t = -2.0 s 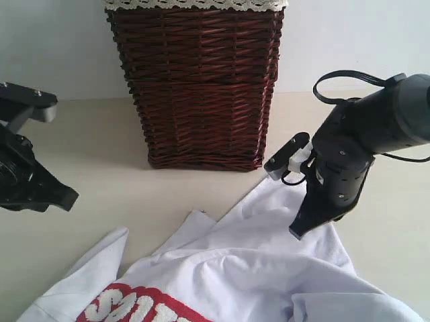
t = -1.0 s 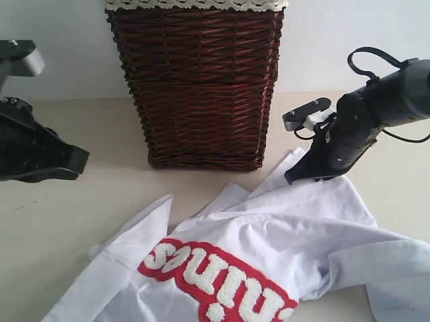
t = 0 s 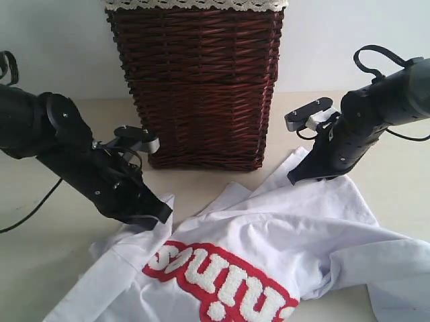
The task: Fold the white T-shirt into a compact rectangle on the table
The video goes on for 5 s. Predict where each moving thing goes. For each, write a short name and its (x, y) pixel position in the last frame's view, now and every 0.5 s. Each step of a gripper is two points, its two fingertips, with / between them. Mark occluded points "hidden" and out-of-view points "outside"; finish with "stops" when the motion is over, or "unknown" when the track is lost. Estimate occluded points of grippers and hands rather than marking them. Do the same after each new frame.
white T-shirt: (245, 255) (223, 248) (206, 244) (205, 245) (206, 246) (206, 242) (203, 239) (203, 237) (211, 231) (214, 229) (215, 229)
robot's left gripper: (154, 226)/(155, 226) (94, 174)/(94, 174) (31, 144)/(31, 145) (20, 127)/(50, 125) (76, 287)/(102, 288) outside/(64, 321) outside/(17, 217) (47, 177)/(63, 175) (49, 220)/(64, 219) (41, 222)/(57, 221) (47, 134)/(69, 136)
robot's right gripper: (316, 180)/(316, 179) (316, 179)/(316, 179) (336, 166)/(336, 166) (336, 167)/(336, 167) (330, 107)/(330, 107) (324, 123)/(324, 123) (317, 163)/(317, 163) (308, 167)/(309, 167) (335, 161)/(335, 161) (363, 164)/(363, 164) (360, 109)/(365, 108)

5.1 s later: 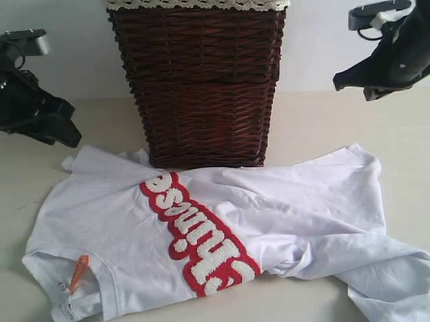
white T-shirt: (215, 229) (215, 229) (215, 229) (226, 234) (211, 227) (189, 218) (175, 216) (175, 216) (176, 216) (182, 218) (188, 220)
robot's left gripper: (60, 142)/(83, 147) (134, 274)/outside (131, 279)/(140, 306) (109, 239)/(109, 242) (63, 152)/(64, 154) (51, 122)/(71, 145) (34, 97)/(69, 117) (95, 232)/(91, 286) (92, 183)/(99, 237) (90, 198)/(94, 253) (113, 230)/(103, 288)
robot's right gripper: (367, 94)/(373, 93) (399, 117)/(406, 117) (396, 109)/(403, 108) (394, 103)/(401, 103) (378, 105)/(385, 105) (321, 200)/(327, 197) (305, 247)/(327, 238) (269, 213)/(291, 206) (248, 306)/(268, 280) (308, 234)/(309, 233) (312, 205)/(315, 199)

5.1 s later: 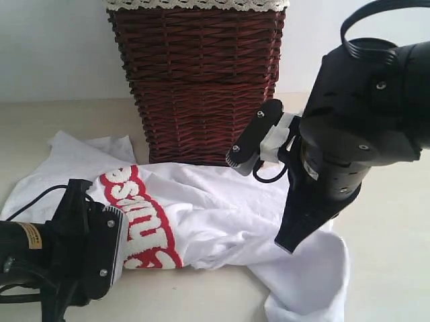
white T-shirt: (189, 220) (179, 226) (168, 232) (158, 237) (158, 239) (158, 241) (158, 241) (158, 241) (161, 246) (167, 256) (167, 261)
robot's left gripper: (116, 228)/(108, 282) (119, 250)/(118, 254) (120, 217)/(118, 221) (76, 167)/(79, 174) (59, 111)/(72, 141) (59, 248)/(48, 303) (65, 215)/(69, 263) (82, 223)/(83, 232) (90, 224)/(90, 226) (40, 273)/(38, 277) (31, 321)/outside
robot's right gripper: (311, 207)/(316, 200) (309, 203)/(321, 185) (306, 210)/(318, 192) (300, 217)/(313, 200) (248, 249)/(260, 230) (258, 259)/(269, 240) (258, 260)/(270, 241) (259, 260)/(270, 241) (269, 255)/(279, 235) (298, 210)/(299, 208) (295, 204)/(295, 204)

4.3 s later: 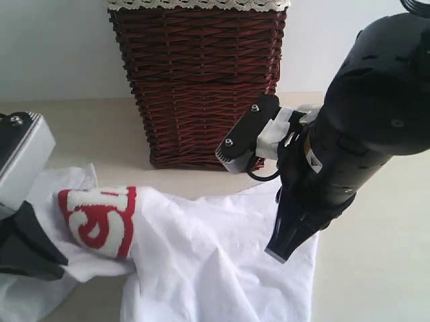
white T-shirt: (167, 254) (167, 259) (168, 265) (190, 261) (202, 259) (207, 261) (215, 264) (215, 264) (215, 264) (214, 264) (196, 256)
robot's left gripper: (58, 271)/(57, 274) (49, 282)/(48, 286) outside outside outside outside outside outside (21, 290)/(23, 293) (19, 272)/(19, 272) (12, 240)/(12, 240)
robot's right gripper: (291, 221)/(301, 204) (292, 192)/(292, 192) (285, 216)/(285, 216) (290, 191)/(290, 191) (304, 180)/(305, 180) stops

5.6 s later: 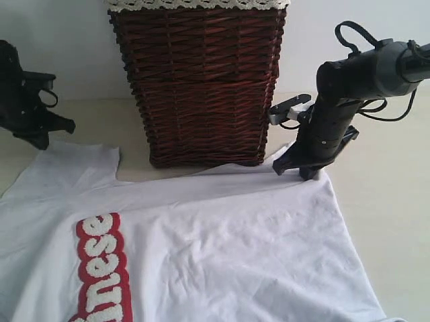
white T-shirt: (178, 244) (178, 244) (178, 244) (178, 244) (178, 244) (161, 236) (155, 233) (157, 232) stops
brown wicker basket: (202, 79) (213, 79) (235, 82) stops
robot's left gripper: (43, 147)/(43, 147) (25, 121)/(26, 121) (40, 165)/(40, 165) (35, 214)/(36, 214) (33, 231)/(33, 231) (51, 157)/(51, 157) (62, 141)/(66, 142) (16, 233)/(21, 235) outside outside outside
robot's right gripper: (304, 178)/(304, 178) (311, 152)/(311, 152) (314, 195)/(315, 195) (322, 220)/(322, 220) (299, 224)/(300, 224) (290, 194)/(290, 194) (271, 238)/(271, 238) (296, 231)/(296, 231) (305, 207)/(306, 207) (323, 181)/(323, 181) (342, 143)/(342, 143)

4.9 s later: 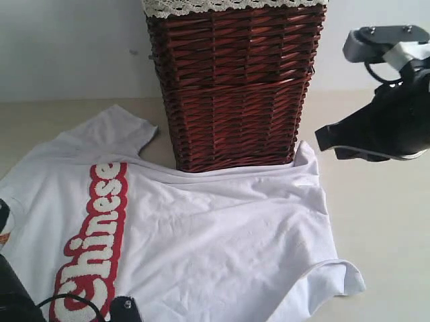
white T-shirt: (158, 231) (158, 231) (158, 232) (160, 235) (165, 240) stops
robot's left gripper: outside outside outside outside (57, 279)/(67, 299) (46, 213)/(47, 213) (88, 168)/(89, 168) (97, 142)/(97, 142) (75, 73)/(75, 74) (62, 87)/(62, 87) (48, 80)/(49, 80)
robot's right gripper: (336, 152)/(336, 152) (369, 113)/(369, 113) (370, 115)/(370, 115) (370, 116)/(370, 116) (357, 145)/(357, 145) (285, 195)/(285, 195) (284, 177)/(285, 177) (291, 166)/(291, 166) (324, 223)/(324, 223) (354, 277)/(354, 277) (360, 283)/(360, 283)

